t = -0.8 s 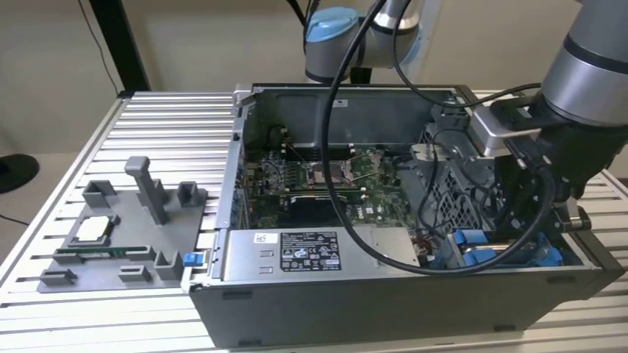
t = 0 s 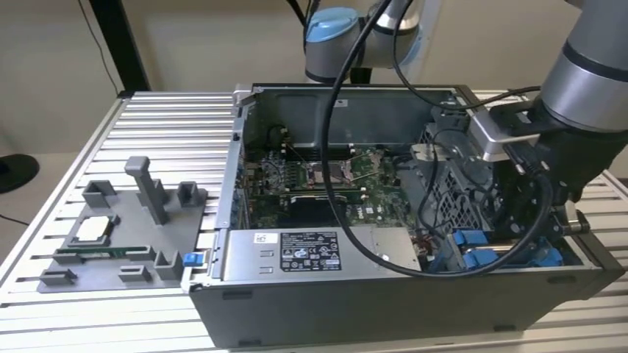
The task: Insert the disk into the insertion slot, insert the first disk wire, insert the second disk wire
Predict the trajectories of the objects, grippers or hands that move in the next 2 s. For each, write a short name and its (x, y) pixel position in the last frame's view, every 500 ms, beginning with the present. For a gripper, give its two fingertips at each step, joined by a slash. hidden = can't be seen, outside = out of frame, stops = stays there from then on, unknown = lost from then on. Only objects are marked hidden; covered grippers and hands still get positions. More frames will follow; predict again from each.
gripper: (502, 158)/(539, 203) (510, 148)/(549, 195) (519, 138)/(561, 185) (528, 126)/(573, 174) (533, 119)/(580, 168)

